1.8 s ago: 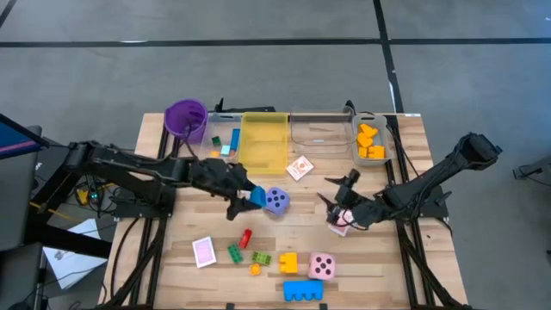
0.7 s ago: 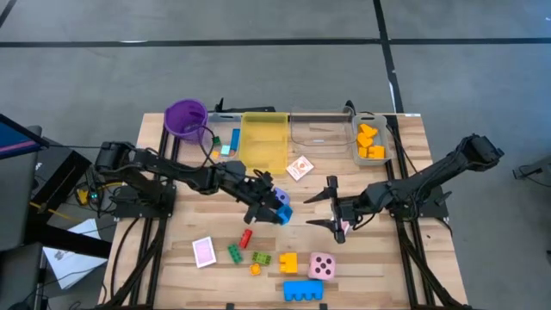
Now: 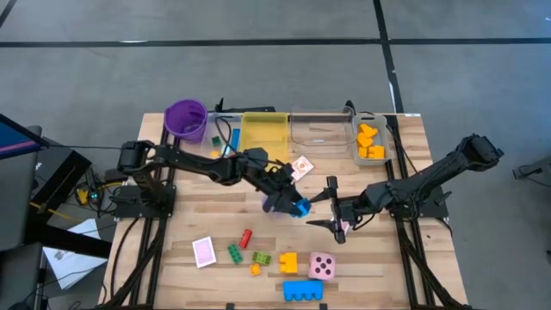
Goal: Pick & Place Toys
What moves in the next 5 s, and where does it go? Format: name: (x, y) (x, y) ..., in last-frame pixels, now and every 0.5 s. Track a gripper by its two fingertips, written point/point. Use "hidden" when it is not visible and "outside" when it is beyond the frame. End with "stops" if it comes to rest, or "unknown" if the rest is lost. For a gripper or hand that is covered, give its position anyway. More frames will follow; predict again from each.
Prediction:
small blue block: (300, 208) (303, 206) (305, 205) (309, 194) (315, 178) (321, 162) hidden hidden hidden (373, 147) (374, 146)
robot's left gripper: (306, 206)/(302, 214) (312, 202)/(307, 210) (311, 203)/(306, 210) (312, 201)/(307, 209) (307, 194)/(301, 201) (283, 175)/(278, 186) (265, 139)/(269, 156) (261, 142)/(266, 158) (264, 140)/(269, 156) (265, 137)/(272, 153) (274, 154)/(276, 171)
robot's right gripper: (306, 222)/(303, 204) (306, 223)/(303, 205) (304, 214)/(303, 205) (303, 209)/(303, 207) (302, 199)/(302, 199) (317, 162)/(317, 161) (339, 122)/(339, 122) (372, 125)/(373, 125) (372, 132)/(375, 132) (358, 136)/(364, 133) (321, 172)/(324, 165)

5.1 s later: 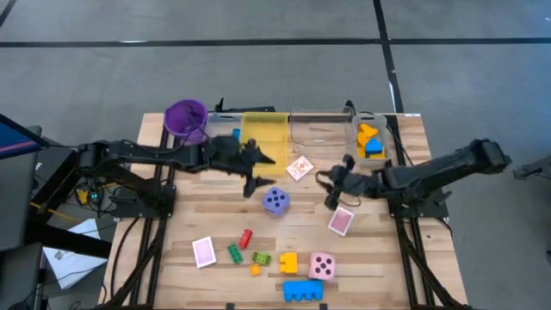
red brick: (245, 239) (245, 239) (245, 239) (245, 239) (242, 239) (251, 237) (257, 232) (254, 215) (224, 145) (222, 123) (231, 128)
robot's left gripper: (276, 165)/(276, 183) (256, 192)/(264, 208) (247, 212)/(257, 224) (243, 235)/(254, 247) (235, 230)/(244, 240) (248, 233)/(249, 236) (258, 233)/(258, 238) (258, 221)/(257, 225) (225, 141)/(229, 144) (218, 123)/(222, 125) (225, 127)/(228, 129)
robot's right gripper: (316, 180)/(319, 174) (298, 203)/(301, 196) (294, 209)/(296, 202) (294, 209)/(297, 202) (295, 209)/(297, 202) (295, 209)/(297, 202) (288, 224)/(289, 215) (276, 232)/(276, 224) (275, 199)/(278, 191) (275, 184)/(278, 177) (273, 184)/(276, 177)

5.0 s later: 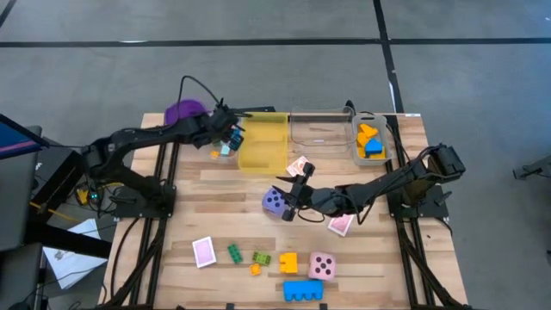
robot's left gripper: (225, 127)/(228, 129) (223, 127)/(230, 132) (234, 148)/(241, 158) (241, 205)/(235, 220) (240, 235)/(228, 252) (244, 239)/(232, 257) (246, 240)/(233, 257) (244, 242)/(231, 257) (242, 245)/(230, 259) (239, 248)/(233, 255) (241, 248)/(237, 255)
robot's right gripper: (273, 184)/(276, 177) (274, 183)/(277, 176) (272, 184)/(275, 176) (283, 194)/(286, 187) stops

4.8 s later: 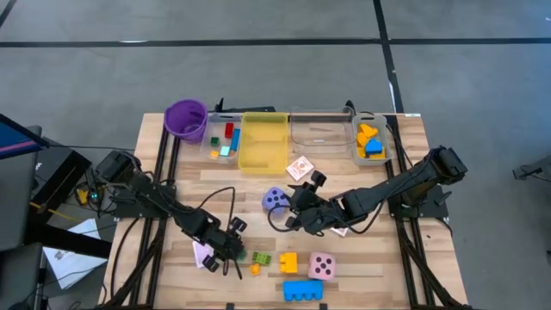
dark green brick: (239, 253) (244, 245) (248, 236) (254, 230) (260, 226) (268, 231) (270, 230) (265, 206) hidden hidden (221, 142)
robot's left gripper: (239, 249)/(235, 255) (242, 238)/(239, 246) (246, 229)/(245, 236) (253, 226)/(252, 233) (261, 225)/(259, 232) (270, 230)/(268, 236) (271, 226)/(269, 233) (266, 208)/(266, 215) (230, 149)/(234, 153) (218, 131)/(228, 141) (257, 165)/(258, 181)
robot's right gripper: (284, 193)/(288, 186) (283, 193)/(287, 186) (272, 216)/(272, 208) (271, 229)/(270, 220) (271, 233)/(269, 217) (274, 241)/(270, 225) (274, 240)/(270, 226) (272, 229)/(271, 217) (271, 228)/(270, 214) (271, 223)/(272, 209) (304, 212)/(308, 197)

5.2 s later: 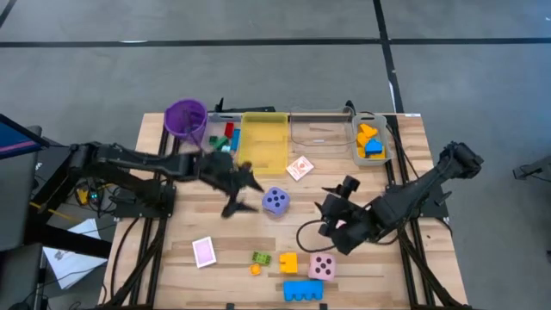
lime green brick: (262, 258) (262, 258) (262, 258) (262, 258) (263, 257) (259, 244) (236, 184) (223, 142) hidden hidden hidden
small orange round brick: (255, 270) (255, 270) (255, 270) (253, 275) (248, 287) (245, 294) stops
robot's left gripper: (264, 192)/(259, 210) (265, 218)/(260, 240) (264, 241)/(256, 264) (266, 241)/(259, 262) (265, 244)/(260, 260) (262, 250)/(260, 257) (234, 185)/(237, 192) (214, 135)/(221, 140) (225, 155)/(233, 166) (239, 227)/(232, 241) (246, 272)/(236, 287)
robot's right gripper: (316, 201)/(322, 188) (299, 198)/(307, 187) (280, 225)/(285, 212) (278, 232)/(283, 219) (278, 236)/(283, 222) (276, 236)/(281, 223) (275, 237)/(280, 223) (273, 237)/(278, 224) stops

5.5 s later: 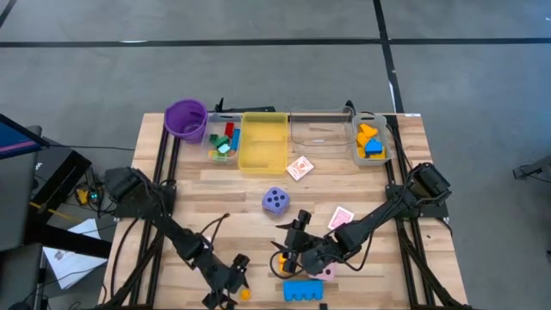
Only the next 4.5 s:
small orange round brick: (245, 294) (243, 288) (241, 281) (239, 266) (237, 217) (235, 167) (234, 139) stops
robot's left gripper: (247, 290)/(237, 305) (252, 292)/(242, 307) (250, 295)/(246, 302) (244, 257)/(242, 263) (225, 164)/(230, 170) (213, 130)/(221, 136) (234, 156)/(241, 166) (248, 227)/(243, 239) (252, 248)/(246, 263) (257, 244)/(251, 260)
robot's right gripper: (271, 241)/(276, 227) (271, 241)/(276, 227) (270, 241)/(275, 227) (269, 241)/(274, 227) (268, 241)/(273, 227) (268, 240)/(273, 226) (269, 241)/(274, 227) (273, 253)/(277, 238) (275, 259)/(277, 244) (292, 270)/(291, 254)

